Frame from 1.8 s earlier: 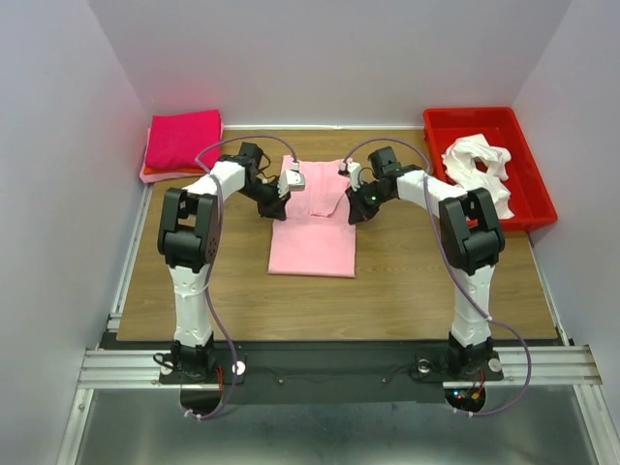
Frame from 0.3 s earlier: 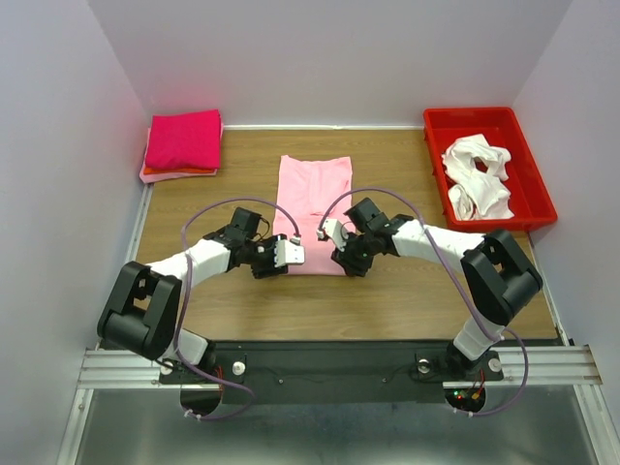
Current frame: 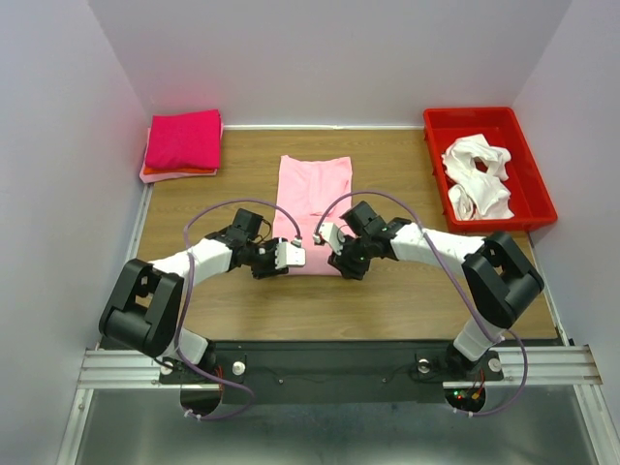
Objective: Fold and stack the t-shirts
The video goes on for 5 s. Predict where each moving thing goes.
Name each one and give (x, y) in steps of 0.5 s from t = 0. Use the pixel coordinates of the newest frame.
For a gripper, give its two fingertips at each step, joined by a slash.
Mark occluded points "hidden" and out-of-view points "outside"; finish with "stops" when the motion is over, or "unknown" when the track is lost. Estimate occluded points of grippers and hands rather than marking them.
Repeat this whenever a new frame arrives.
light pink t-shirt: (313, 217) (311, 218) (313, 214) (317, 220) (324, 240) (325, 250) (324, 242) (323, 263) (319, 283) stops
robot's left gripper: (280, 260)/(280, 273) (278, 267)/(278, 280) (278, 272)/(278, 272) (281, 251)/(281, 251) (280, 282)/(280, 282) (290, 257)/(290, 257) (290, 219)/(290, 219) (289, 246)/(289, 246) (287, 238)/(286, 251) (318, 247)/(317, 260) (323, 256)/(321, 267)
robot's right gripper: (344, 277)/(346, 267) (346, 279)/(348, 269) (348, 270)/(348, 270) (350, 259)/(350, 259) (362, 292)/(362, 292) (365, 268)/(365, 268) (362, 234)/(362, 234) (358, 249)/(358, 249) (355, 238)/(358, 229) (323, 234)/(326, 232) (318, 248)/(320, 247)

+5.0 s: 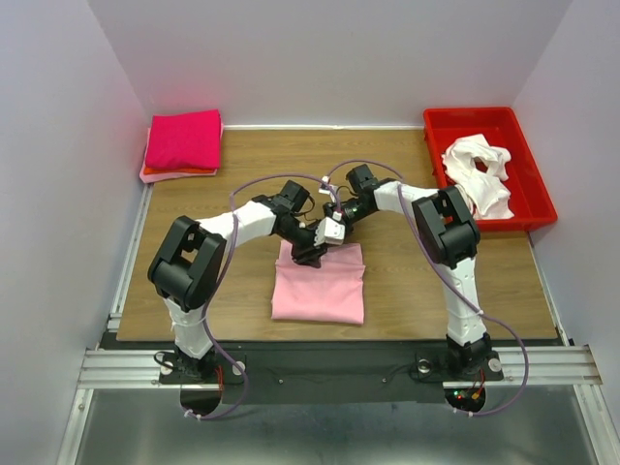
light pink t-shirt: (319, 283) (318, 283) (318, 284) (318, 284) (318, 281) (318, 275) (318, 268) (318, 263) (317, 258) (315, 253) (315, 253)
robot's left gripper: (323, 256)/(321, 267) (320, 269)/(320, 269) (321, 269)/(321, 269) (321, 266)/(321, 266) (323, 250)/(323, 250) (319, 245)/(319, 245) (318, 244)/(318, 244) (319, 240)/(319, 240) (318, 228)/(318, 228) stops
robot's right gripper: (318, 248)/(320, 247) (318, 250)/(320, 250) (316, 244)/(319, 243) (320, 261)/(321, 261) (320, 262)/(321, 262) (319, 260)/(321, 259) (325, 229)/(331, 226) (325, 218)/(328, 217) (324, 234)/(325, 234) (324, 234)/(326, 233) (340, 203)/(346, 201)

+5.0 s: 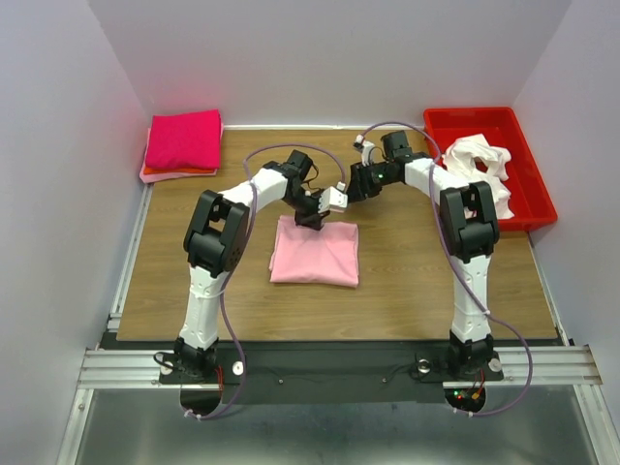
light pink t-shirt: (315, 253) (314, 270) (314, 274) (314, 274) (314, 274) (314, 274) (314, 274) (313, 270) (311, 263) (313, 256) (313, 254)
robot's left gripper: (321, 229)/(321, 229) (320, 241)/(320, 248) (280, 214)/(285, 223) (278, 230)/(286, 235) (277, 235)/(284, 238) (278, 241)/(285, 244) (283, 246)/(283, 246) (277, 236)/(277, 236) (276, 234)/(276, 234) (262, 207)/(267, 209) (296, 227)/(298, 227)
robot's right gripper: (342, 203)/(348, 200) (347, 220)/(354, 218) (358, 229)/(365, 228) (352, 247)/(359, 245) (350, 253)/(356, 251) (350, 259)/(357, 257) (351, 258)/(351, 258) (356, 251)/(356, 251) (355, 250)/(355, 250) (353, 224)/(369, 220) (327, 236)/(331, 236)

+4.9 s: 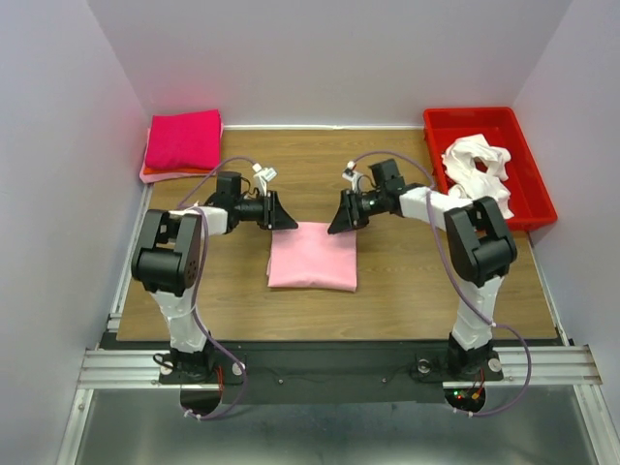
light pink t-shirt: (313, 256) (316, 245) (318, 240) (318, 235) (318, 234) (318, 234) (318, 233) (319, 230) (320, 227) (318, 228) (314, 219)
robot's left gripper: (295, 223)/(297, 224) (293, 211)/(295, 211) (305, 257)/(307, 257) (292, 259)/(294, 258) (218, 207)/(232, 207) (204, 219)/(225, 214) (217, 230)/(234, 221) (255, 230)/(271, 218) (278, 227)/(292, 212) (292, 218)/(300, 208) (297, 205)/(297, 205)
robot's right gripper: (329, 230)/(332, 230) (331, 216)/(335, 217) (323, 256)/(326, 258) (334, 257)/(338, 259) (294, 230)/(303, 222) (278, 270)/(285, 254) (286, 260)/(286, 260) (288, 242)/(288, 242) (284, 236)/(284, 236) (280, 232)/(280, 232) (278, 236)/(289, 221)

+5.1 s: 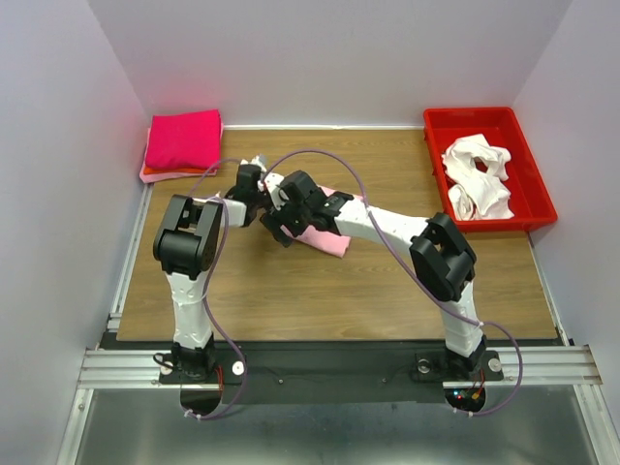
light pink t-shirt: (314, 218) (272, 179) (236, 148) (218, 136) (211, 132) (203, 129) (200, 131) (197, 134) (194, 134) stops
robot's left gripper: (295, 198)/(296, 198) (260, 148)/(261, 148) (220, 114)/(221, 114) (208, 102)/(209, 103) (199, 100)/(200, 100) (179, 100)/(180, 100) (173, 115)/(174, 115) (166, 122)/(167, 122) (160, 120)/(161, 120) stops
robot's right gripper: (277, 237)/(294, 216) (319, 205)/(342, 189) (319, 213)/(342, 197) (319, 213)/(342, 197) (319, 213)/(342, 197) (318, 215)/(341, 199) (318, 221)/(341, 205) stops

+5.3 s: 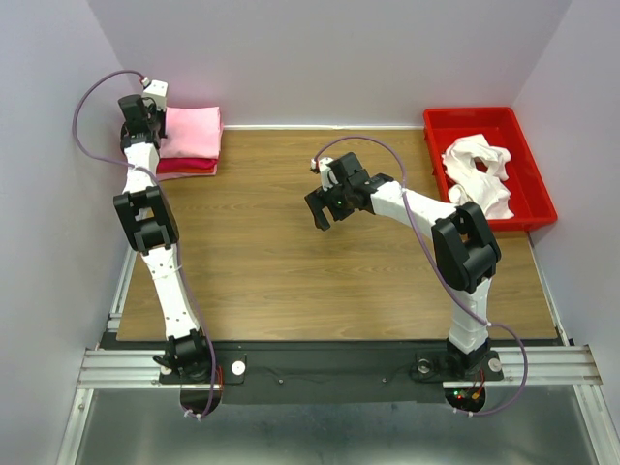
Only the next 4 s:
robot's left gripper: (156, 124)/(157, 124) (144, 123)/(154, 125) (130, 108)/(151, 111) (106, 77)/(121, 78) (146, 126)/(147, 126) (149, 137)/(151, 137) (132, 145)/(146, 144) (61, 78)/(103, 76) (201, 151)/(234, 158)
robot's right gripper: (317, 225)/(339, 210) (317, 225)/(339, 210) (317, 224)/(339, 208) (328, 209)/(352, 194) (332, 213)/(355, 198) (331, 220)/(354, 206) (331, 220)/(354, 206) (363, 196)/(390, 184) (396, 204)/(425, 197)

